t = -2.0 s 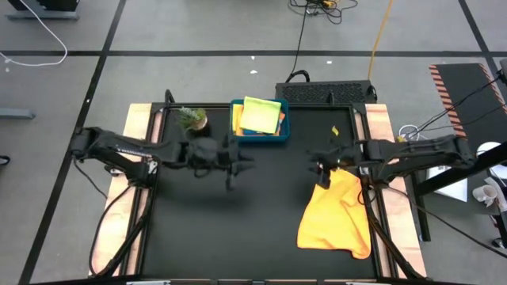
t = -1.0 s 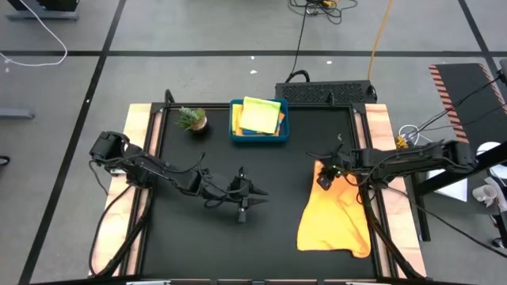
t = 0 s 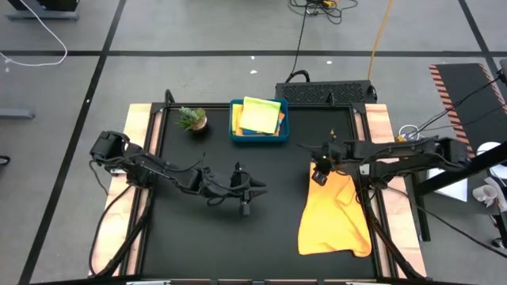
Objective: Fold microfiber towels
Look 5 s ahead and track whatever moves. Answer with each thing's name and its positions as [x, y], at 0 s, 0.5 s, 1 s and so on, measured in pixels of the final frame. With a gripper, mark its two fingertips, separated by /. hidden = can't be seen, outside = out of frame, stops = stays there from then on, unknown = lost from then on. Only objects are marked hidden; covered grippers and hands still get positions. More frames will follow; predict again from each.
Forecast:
orange microfiber towel: [334, 214] [332, 212] [326, 212] [319, 213] [315, 215] [315, 215] [314, 216] [312, 217] [310, 217] [306, 215] [304, 212]
left gripper: [267, 185]/[267, 192] [268, 186]/[268, 192] [270, 178]/[273, 185] [273, 171]/[278, 181] [276, 175]/[279, 189] [275, 178]/[278, 188] [275, 179]/[277, 186] [275, 181]/[276, 185] [274, 181]/[274, 182] [271, 177]/[271, 179] [269, 173]/[269, 175]
right gripper: [297, 144]/[311, 162] [289, 145]/[304, 162] [285, 159]/[294, 169] [283, 175]/[284, 178] [283, 184]/[284, 186] [283, 185]/[284, 187] [283, 186]/[284, 190] [283, 188]/[284, 192] [287, 201]/[289, 207] [298, 229]/[300, 239] [308, 241]/[304, 256]

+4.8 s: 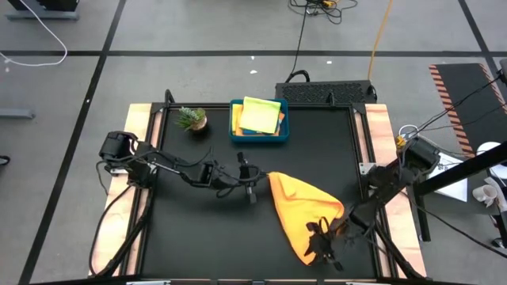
orange microfiber towel: [304, 212] [303, 212] [299, 207] [264, 207] [267, 207] [258, 222] [260, 193] [260, 188] [261, 196] [263, 200] [265, 203]
left gripper: [269, 173]/[269, 175] [268, 173]/[268, 174] [263, 171]/[263, 173] [236, 165]/[236, 166] [219, 188]/[219, 190] [214, 183]/[214, 184] [220, 162]/[220, 163] [224, 158]/[224, 160] [222, 180]/[222, 181] [220, 192]/[220, 194] [220, 201]/[220, 203]
right gripper: [307, 238]/[304, 256] [309, 245]/[304, 256] [307, 250]/[305, 253] [311, 219]/[311, 221] [314, 213]/[314, 215] [304, 202]/[304, 204] [300, 175]/[300, 178] [301, 174]/[301, 176] [306, 190]/[306, 193] [309, 201]/[310, 203] [312, 210]/[313, 212]

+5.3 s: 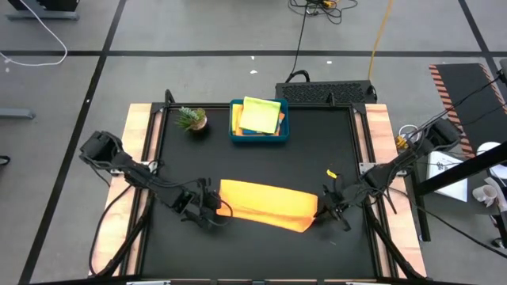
orange microfiber towel: [266, 204] [266, 204] [266, 204] [266, 204] [266, 203] [267, 202] [268, 201] [263, 192] [257, 180] stops
left gripper: [219, 207]/[219, 208] [221, 203]/[219, 211] [226, 201]/[221, 213] [224, 201]/[221, 209] [224, 189]/[222, 195] [229, 179]/[229, 185] [232, 186]/[231, 191] [229, 183]/[227, 187] [236, 175]/[235, 180] [259, 193]/[257, 199] [267, 203]/[265, 208]
right gripper: [314, 215]/[314, 218] [313, 215]/[316, 222] [308, 205]/[310, 211] [308, 196]/[309, 203] [309, 198]/[310, 205] [311, 204]/[313, 212] [311, 206]/[313, 213] [309, 205]/[311, 211] stops

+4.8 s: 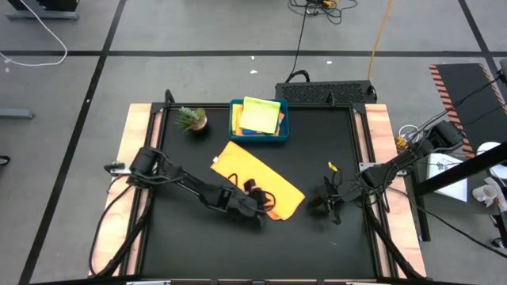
orange microfiber towel: [257, 180] [252, 183] [249, 188] [249, 188] [249, 188] [248, 188] [248, 188] [248, 190] stops
left gripper: [272, 200]/[269, 207] [261, 208]/[260, 214] [256, 219]/[254, 225] [257, 222]/[257, 229] [257, 223]/[258, 231] [254, 221]/[261, 232] [255, 222]/[260, 231] [253, 223]/[260, 233] [249, 223]/[260, 237] [249, 224]/[261, 238] [256, 226]/[264, 237]
right gripper: [307, 204]/[310, 211] [306, 205]/[309, 211] [301, 206]/[304, 213] [286, 209]/[290, 216] [275, 207]/[277, 214] stops

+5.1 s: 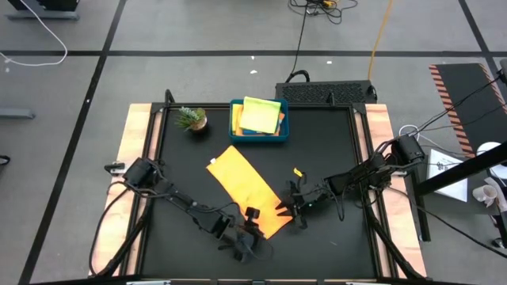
left gripper: [257, 226]/[265, 237] [261, 227]/[265, 237] [264, 228]/[265, 237] [263, 230]/[265, 237] [263, 230]/[266, 237] [264, 230]/[267, 235] [264, 230]/[267, 235] [263, 226]/[266, 232] [262, 222]/[265, 228] [265, 217]/[267, 221] [265, 216]/[266, 219]
right gripper: [275, 209]/[276, 215] [275, 209]/[277, 215] [278, 210]/[280, 217] [284, 213]/[288, 220] [287, 213]/[293, 220] [289, 211]/[294, 219] [288, 211]/[295, 221] [287, 213]/[293, 223] [284, 215]/[291, 225] [284, 213]/[289, 223] [284, 210]/[290, 221]

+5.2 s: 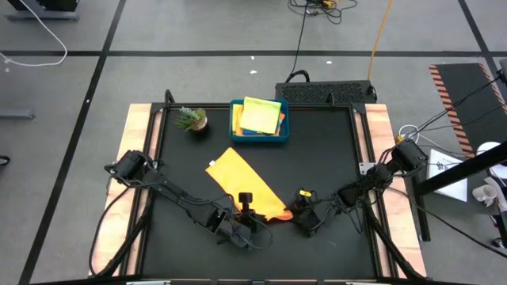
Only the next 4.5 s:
orange microfiber towel: [246, 187] [246, 186] [255, 185] [257, 196] [256, 210] [254, 209] [254, 201] [255, 196] [254, 193] [252, 192]
left gripper: [264, 215]/[265, 219] [262, 214]/[263, 217] [265, 197]/[265, 199] [258, 221]/[258, 223] [242, 246]/[243, 247] [236, 225]/[236, 227] [240, 198]/[240, 200] [241, 189]/[241, 191] [241, 184]/[241, 187] [240, 179]/[241, 184]
right gripper: [284, 209]/[291, 219] [286, 209]/[291, 214] [295, 195]/[298, 197] [294, 220]/[295, 222] [283, 247]/[284, 249] [275, 222]/[275, 225] [272, 193]/[272, 195] [270, 184]/[270, 186] [269, 179]/[269, 184] [271, 177]/[272, 186]

